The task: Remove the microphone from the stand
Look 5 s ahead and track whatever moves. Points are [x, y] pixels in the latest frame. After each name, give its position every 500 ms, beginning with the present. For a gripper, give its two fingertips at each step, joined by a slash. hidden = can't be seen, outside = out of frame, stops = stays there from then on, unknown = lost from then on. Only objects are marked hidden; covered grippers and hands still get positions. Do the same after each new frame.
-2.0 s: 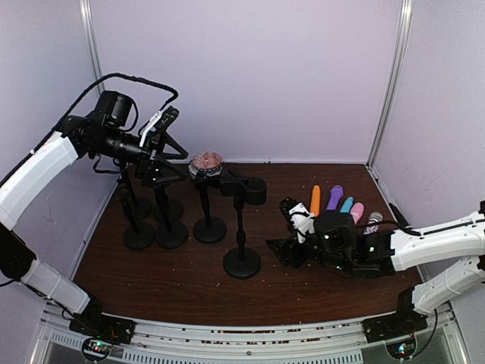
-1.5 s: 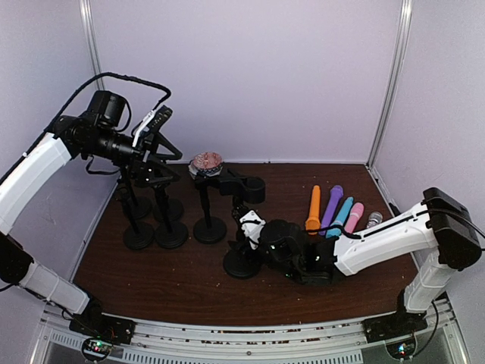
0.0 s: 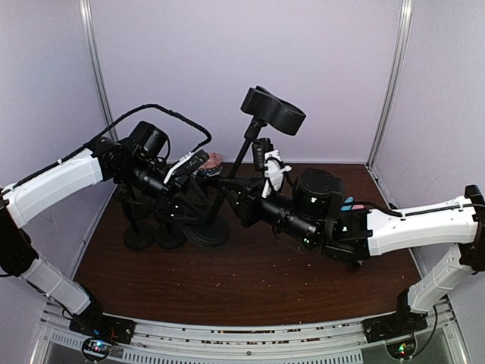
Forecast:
black microphone stand with wide holder: [239, 168] [229, 165] [227, 164] [226, 162] [227, 162] [218, 152] [202, 140] [208, 132] [214, 130] [215, 133] [216, 139]
robot's left gripper: [210, 207]/[204, 222] [211, 212]/[210, 215] [210, 211]/[208, 214] [209, 204]/[208, 208] [209, 202]/[208, 205] [206, 199]/[204, 202] [191, 195]/[184, 196] [201, 179]/[197, 181] [204, 179]/[202, 182] [203, 181]/[201, 184] [201, 185]/[200, 189]
robot's right gripper: [221, 183]/[228, 180] [207, 181]/[213, 178] [204, 178]/[223, 175] [207, 162]/[223, 166] [207, 173]/[214, 175] [201, 168]/[206, 169] [185, 153]/[183, 153] [217, 141]/[230, 146] [192, 148]/[208, 150] [195, 151]/[206, 152] [193, 153]/[202, 154]

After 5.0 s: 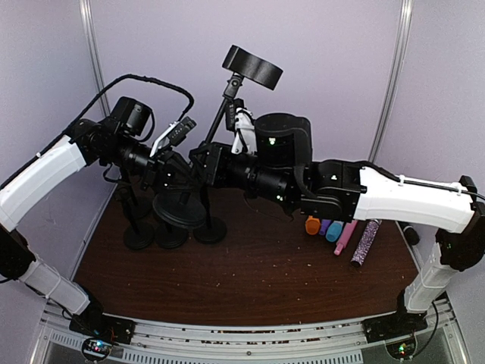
black microphone stand with wide holder: [216, 139] [207, 135] [193, 128] [205, 122] [211, 128] [204, 136] [194, 133] [192, 140] [193, 144] [195, 147] [244, 178]
robot's left gripper: [201, 185]/[200, 188] [195, 186]/[191, 188] [180, 184]/[172, 184] [195, 175]/[190, 177] [198, 175]/[196, 179] [197, 178]/[195, 181] [188, 177]/[182, 178] [189, 173]/[183, 175] [192, 171]/[186, 173] [195, 174]/[190, 177] [197, 170]/[186, 189]
robot's right gripper: [193, 153]/[203, 154] [183, 151]/[188, 151] [171, 142]/[170, 142] [202, 127]/[219, 134] [189, 143]/[203, 145] [188, 144]/[197, 145] [178, 138]/[182, 137] [188, 152]/[195, 145] [203, 142]/[218, 139] [180, 133]/[193, 131] [225, 177]/[232, 175]

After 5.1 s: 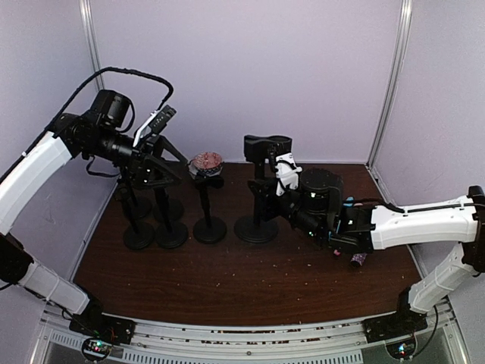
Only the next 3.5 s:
black microphone stand with wide holder: [261, 189] [249, 204] [252, 208] stops
small black microphone stand: [134, 222] [134, 222] [134, 222] [134, 222] [132, 221] [117, 209] [115, 210] [125, 222]
robot's left gripper: [186, 163]/[180, 182] [170, 159]/[172, 178] [158, 161]/[163, 180] [147, 166]/[156, 185] [145, 222]/[160, 241] [113, 196]/[135, 205] [110, 196]/[133, 203] [109, 193]/[133, 200]
robot's right gripper: [250, 182]/[257, 180] [241, 196]/[248, 194] [240, 194]/[253, 191] [240, 215]/[274, 204] [333, 176]/[367, 183] [400, 197]/[428, 213] [381, 200]/[408, 208] [375, 192]/[402, 198]

